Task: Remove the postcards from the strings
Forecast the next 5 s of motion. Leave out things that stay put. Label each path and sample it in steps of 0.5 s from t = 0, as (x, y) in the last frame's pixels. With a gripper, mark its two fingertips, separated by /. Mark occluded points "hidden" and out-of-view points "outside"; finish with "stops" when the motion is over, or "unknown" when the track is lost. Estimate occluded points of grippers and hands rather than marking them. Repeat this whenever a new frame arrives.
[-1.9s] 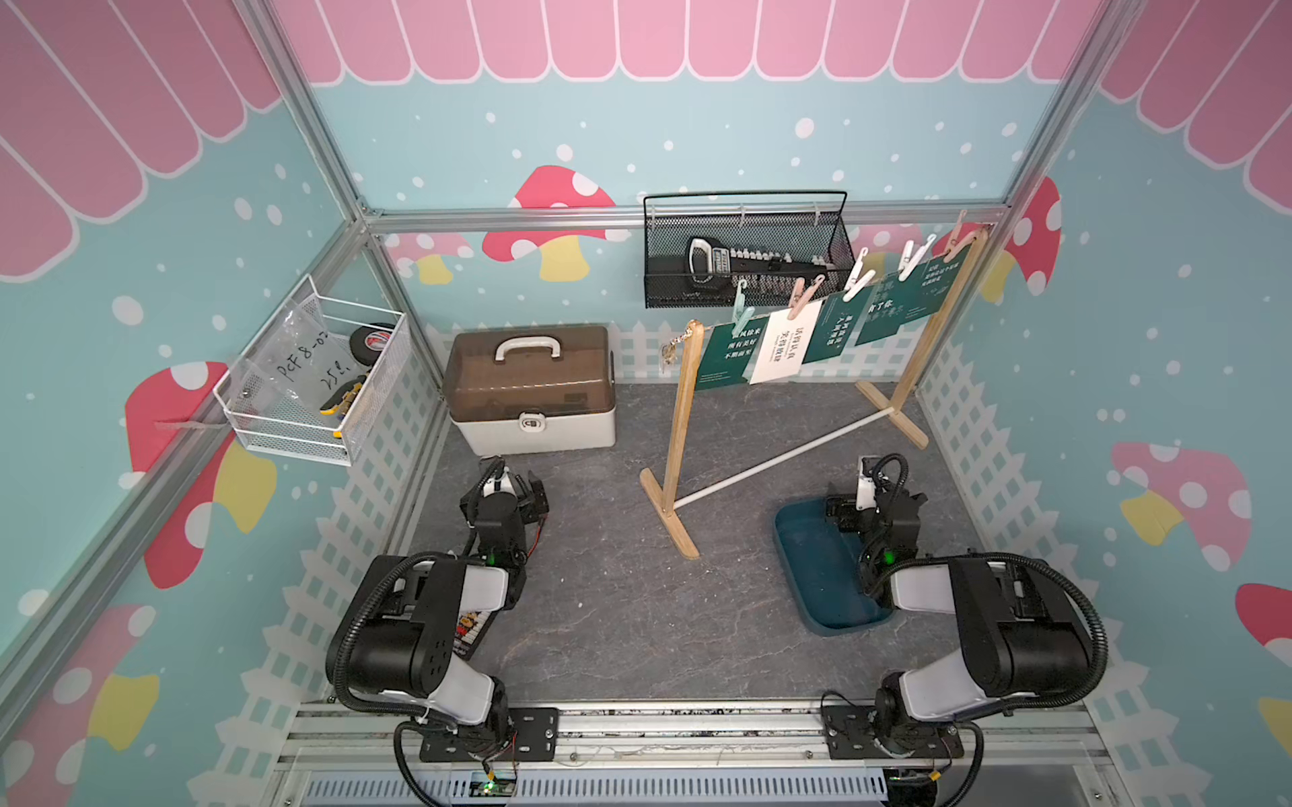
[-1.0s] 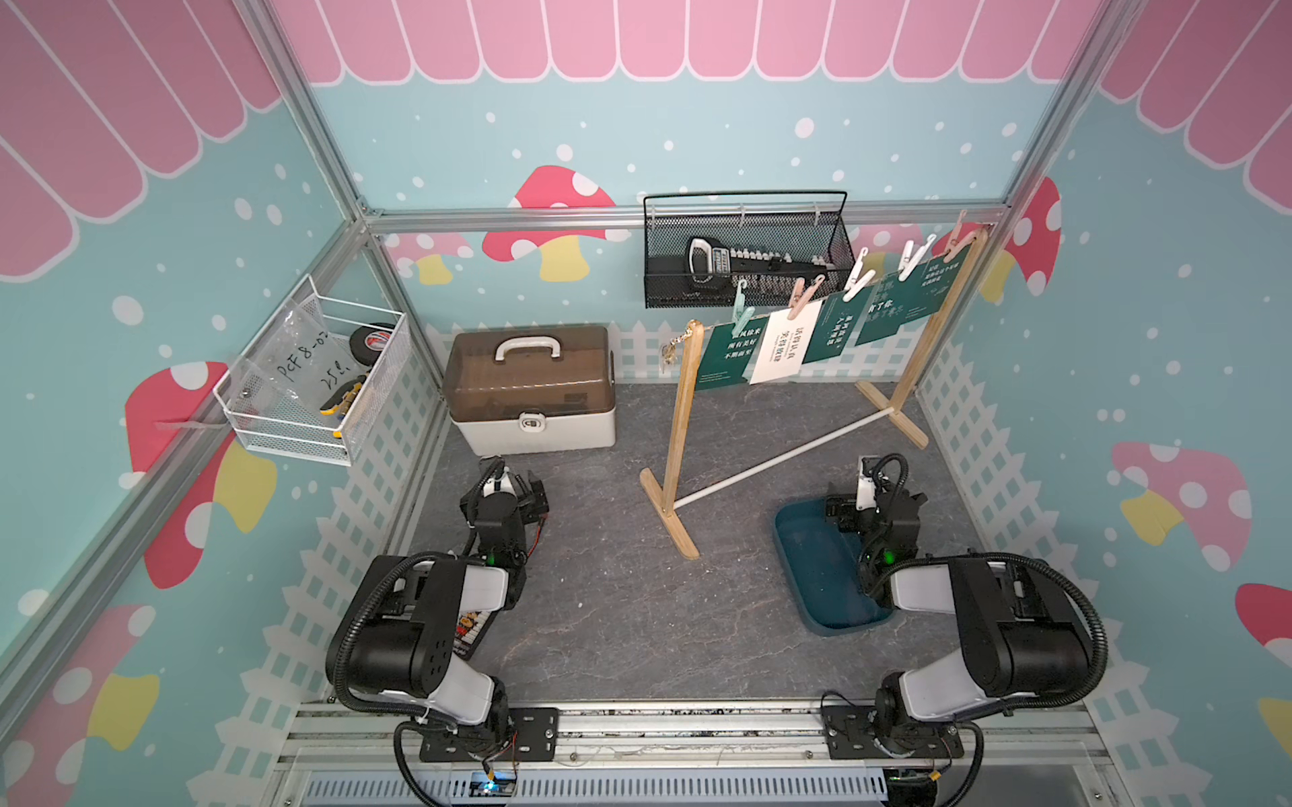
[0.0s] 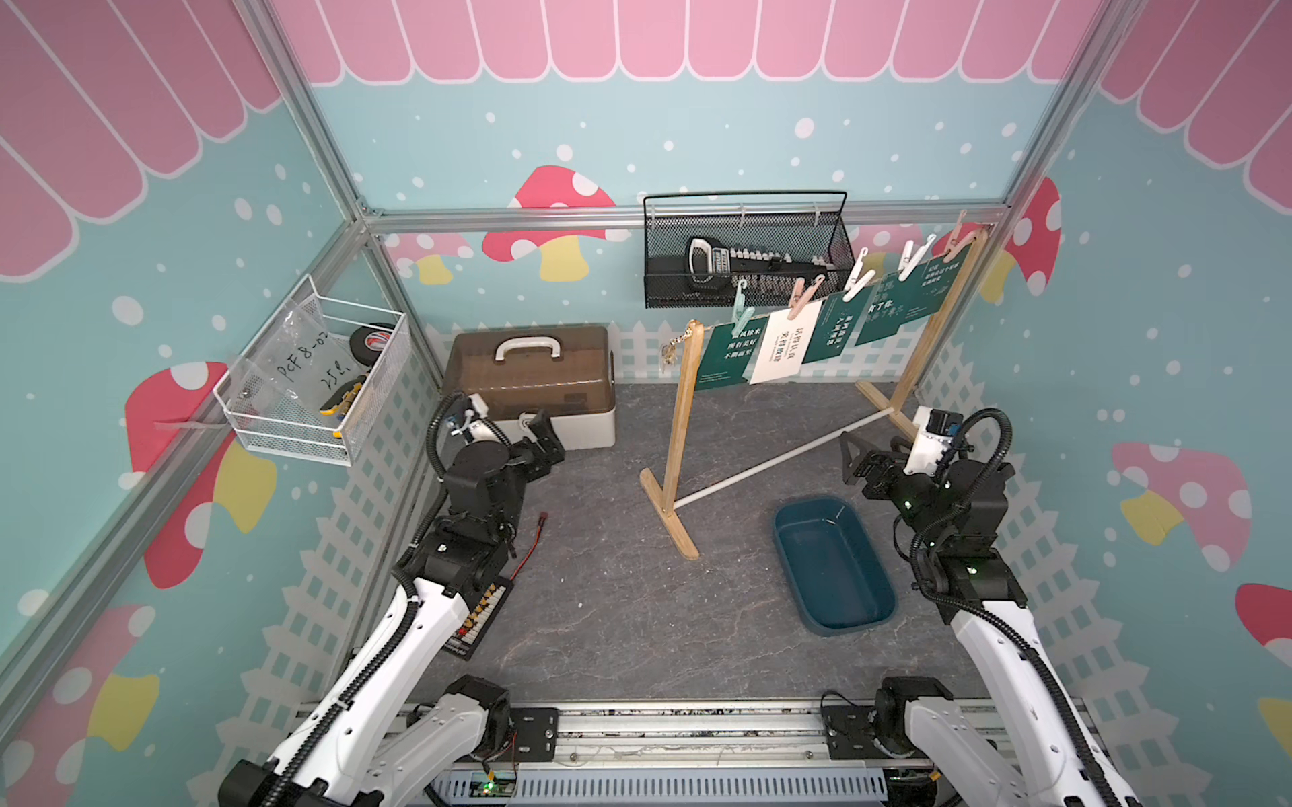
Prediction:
wooden rack with string: (801, 399) (801, 399) (801, 399) (796, 398) (779, 399) (778, 416) (777, 433) stops
green postcard: (729, 353) (729, 353) (729, 353) (720, 352) (697, 347) (678, 351) (659, 355) (656, 366) stops
mint green clothespin: (741, 309) (741, 309) (741, 309) (731, 307) (705, 303) (684, 307) (663, 310) (659, 322) stops
robot's left gripper: (494, 436)/(546, 414) (626, 446)/(680, 454) (663, 424)/(705, 429) (667, 412)/(691, 415) (644, 409)/(661, 412) (611, 411)/(625, 414) (602, 407)/(616, 410) (595, 412)/(618, 416) (580, 418)/(615, 424) (605, 426)/(642, 444) (627, 427)/(662, 447)
robot's right gripper: (843, 434)/(889, 440) (822, 463)/(859, 470) (821, 465)/(858, 471) (819, 466)/(856, 473) (818, 472)/(854, 479) (819, 476)/(857, 482) (819, 477)/(857, 481) (811, 485)/(846, 482) (817, 487)/(854, 486) (826, 443)/(851, 424) (745, 354)/(769, 328)

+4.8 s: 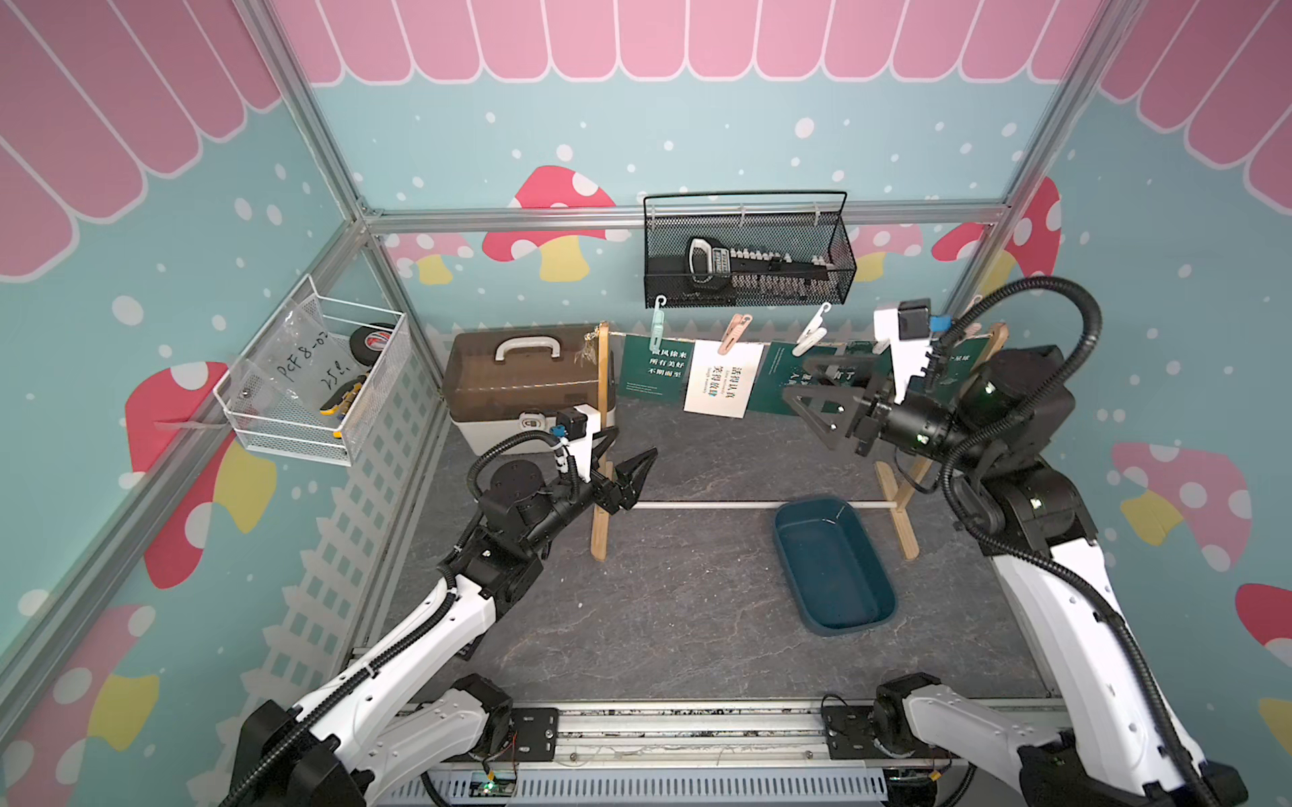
wooden rack with string: (781, 442) (781, 442) (781, 442) (781, 442) (781, 442) (781, 442) (781, 442) (781, 442) (796, 445) (808, 448) (816, 450)
green postcard: (656, 367) (655, 365) (654, 364) (654, 363) (654, 363) (654, 363) (654, 363) (655, 363) (671, 368) (684, 374) (692, 379)
mint green clothespin: (658, 325) (657, 323) (656, 321) (656, 321) (656, 321) (656, 321) (656, 321) (656, 321) (676, 325) (690, 332) (698, 337)
robot's left gripper: (619, 429)/(656, 451) (633, 425)/(668, 441) (635, 418)/(675, 431) (635, 415)/(674, 428) (622, 411)/(664, 427) (596, 394)/(641, 414) (593, 384)/(639, 408) (581, 407)/(629, 426) (614, 412)/(657, 436) (628, 422)/(670, 453) (653, 417)/(692, 445)
robot's right gripper: (785, 388)/(804, 363) (691, 341)/(719, 310) (680, 336)/(708, 295) (664, 342)/(689, 301) (688, 336)/(713, 289) (664, 383)/(685, 343) (658, 401)/(682, 368) (679, 398)/(704, 361) (696, 411)/(722, 373) (700, 409)/(730, 374) (703, 388)/(736, 357)

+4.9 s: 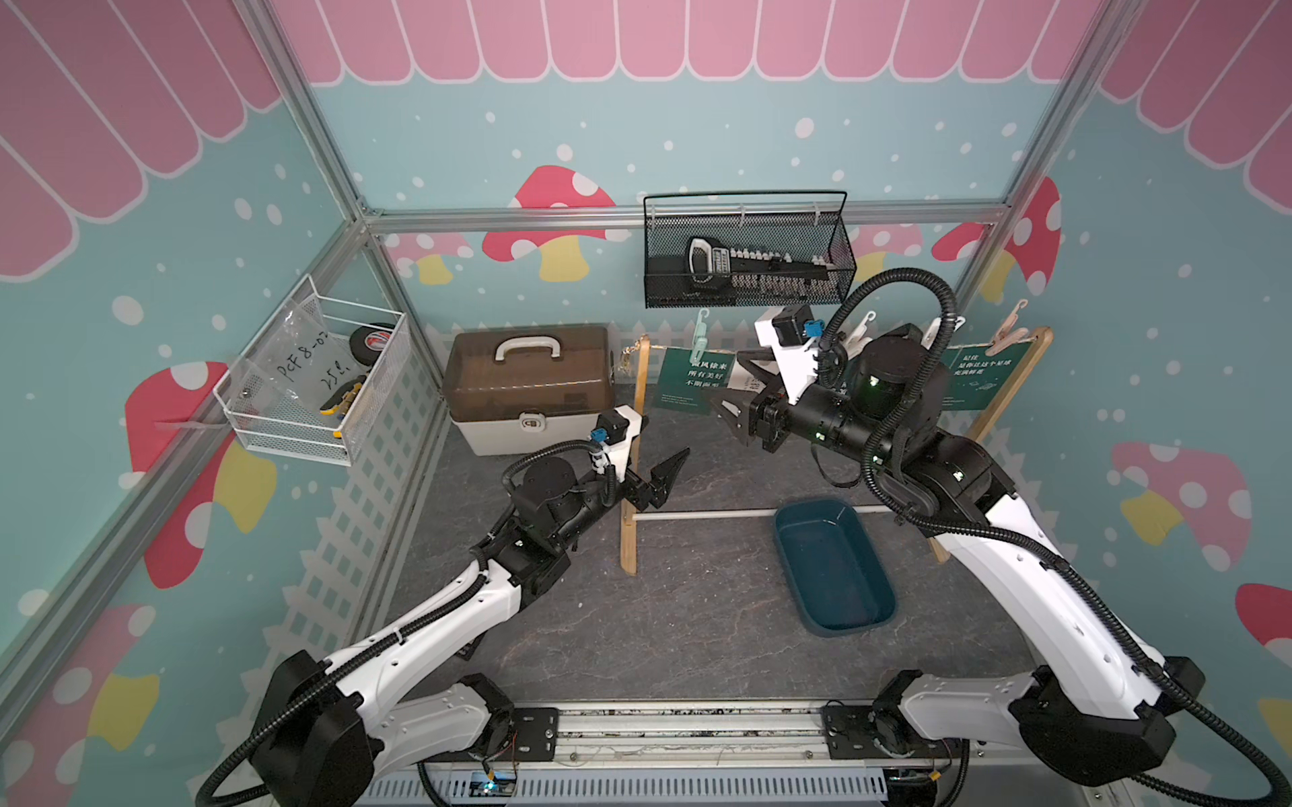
mint green clothespin: (698, 337) (698, 337) (698, 335) (696, 328) (694, 325) (694, 322) (695, 317) (696, 312) (701, 305) (701, 320) (701, 315)
robot's left gripper: (649, 420)/(688, 450) (670, 417)/(720, 442) (664, 418)/(716, 429) (669, 409)/(716, 421) (673, 403)/(718, 408) (678, 399)/(720, 403) (682, 394)/(722, 402) (678, 405)/(718, 419) (668, 398)/(706, 416) (662, 395)/(690, 406) (667, 392)/(684, 399)
robot's right gripper: (704, 390)/(736, 359) (702, 387)/(734, 356) (699, 389)/(731, 357) (699, 388)/(730, 355) (698, 389)/(728, 356) (697, 391)/(726, 358) (697, 391)/(726, 358) (697, 391)/(726, 358) (700, 387)/(731, 354) (713, 375)/(745, 343) (723, 317)/(748, 287)

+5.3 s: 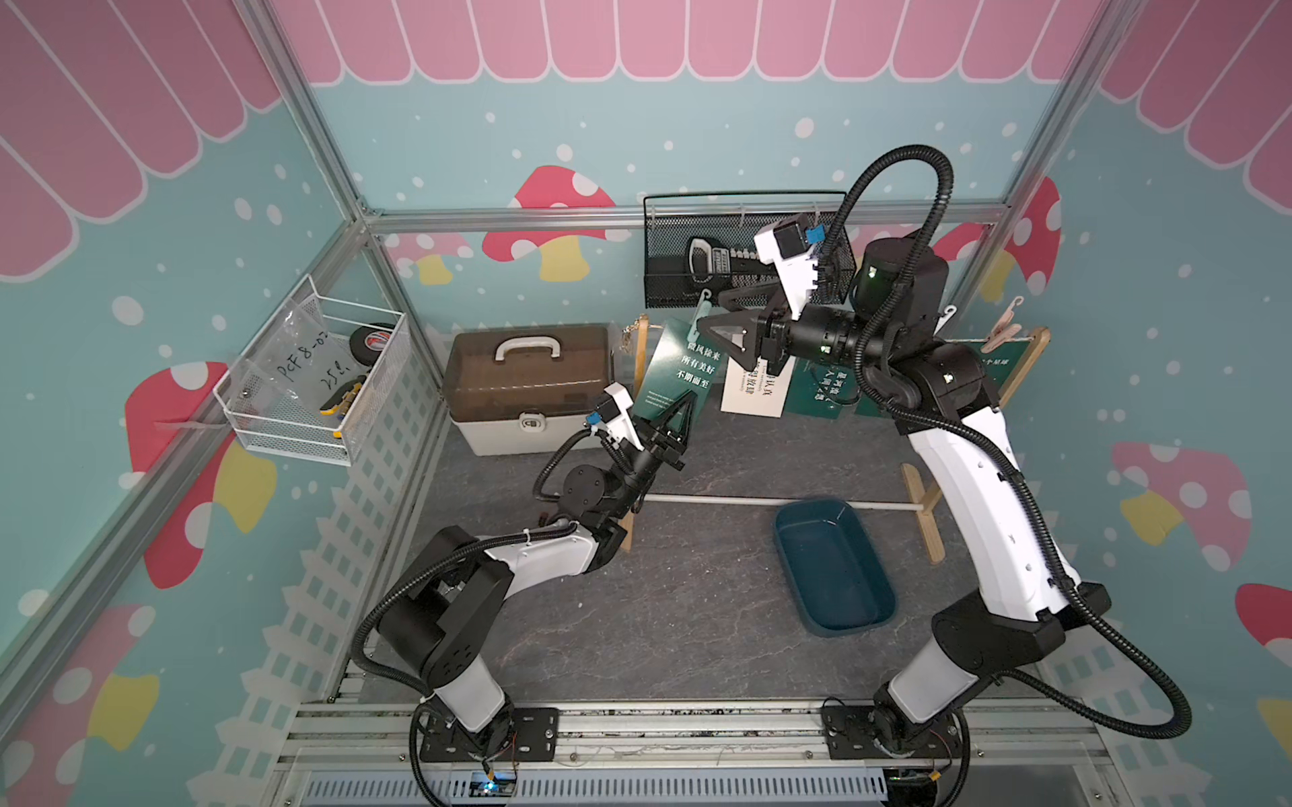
robot's left gripper: (687, 390)/(695, 394) (690, 386)/(708, 398) (657, 390)/(677, 403) (662, 395)/(669, 402) (677, 402)/(677, 402) (672, 398)/(673, 398) (662, 391)/(663, 392) stops

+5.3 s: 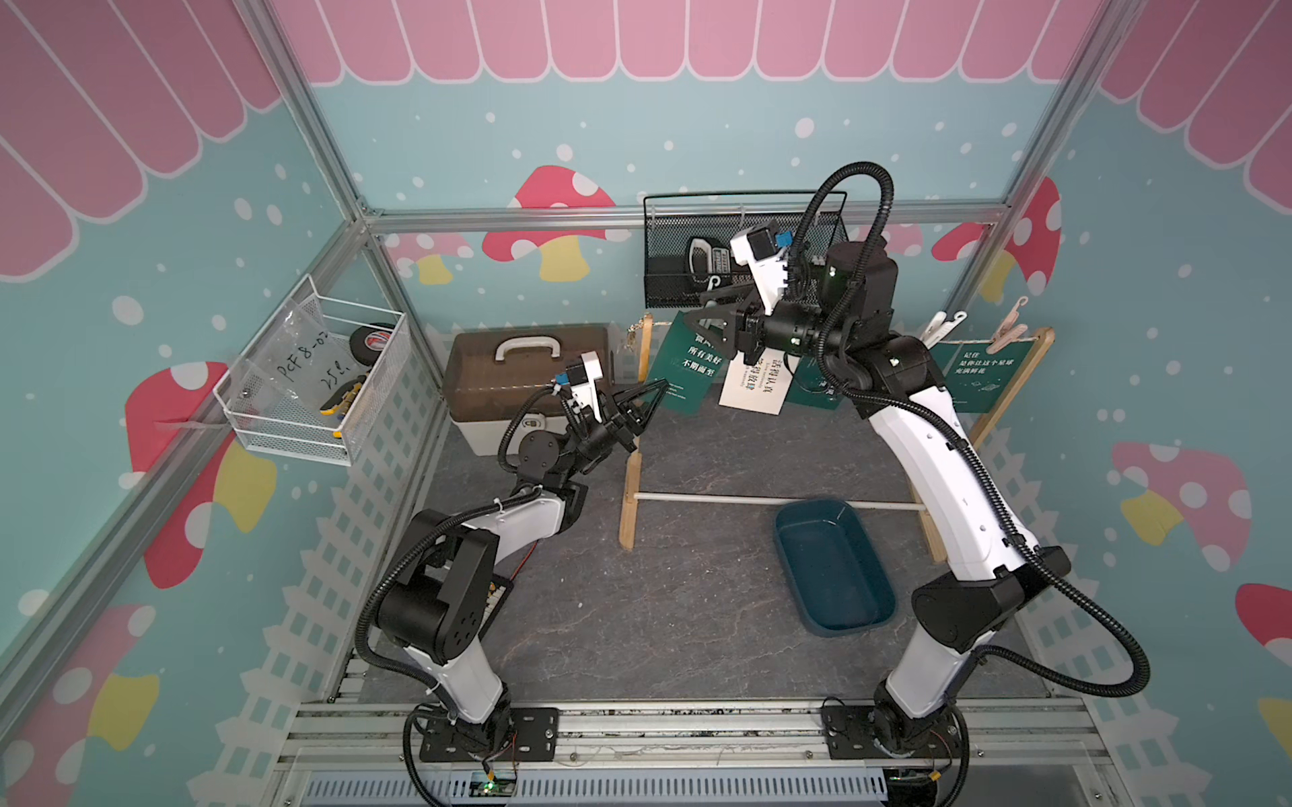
robot's right gripper: (686, 316)/(701, 300) (697, 311)/(726, 290) (688, 301)/(718, 280) (684, 305)/(707, 287) (685, 307)/(709, 283) (682, 296)/(710, 273) (676, 302)/(699, 284) (682, 309)/(697, 289) (689, 314)/(702, 296) (696, 307)/(702, 299) (700, 295)/(706, 289)

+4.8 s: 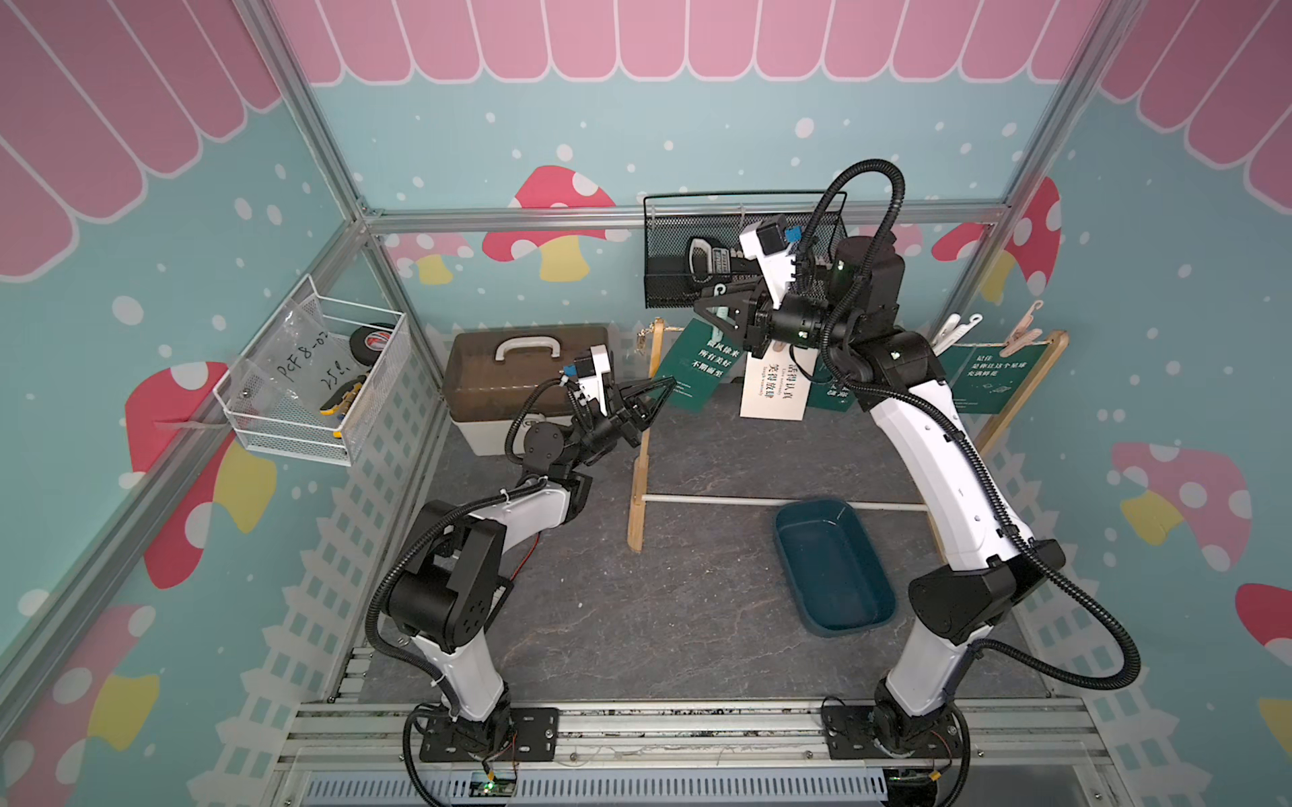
green postcard: (698, 361) (697, 377) (705, 430) (715, 502) (707, 544) (705, 570) (706, 580) (700, 577) (690, 581) stops
mint green clothespin: (719, 307) (743, 296) (781, 330) (817, 445) (819, 544) (826, 574) stops
robot's left gripper: (673, 380)/(673, 380) (673, 392)/(674, 392) (679, 447)/(679, 447) (703, 520)/(703, 520) (690, 553)/(690, 554) (688, 575)/(688, 575) (686, 585)/(690, 585) (676, 578)/(693, 579) (641, 549)/(673, 554) (640, 531)/(672, 539) (686, 429)/(717, 448)
robot's right gripper: (696, 304)/(702, 297) (717, 276)/(723, 269) (776, 278)/(784, 271) (797, 413)/(805, 406) (800, 540)/(808, 538) (818, 556)/(827, 557) (822, 554)/(831, 555) (819, 554)/(832, 556) (810, 551)/(835, 555) (811, 500)/(833, 500) (815, 428)/(836, 413)

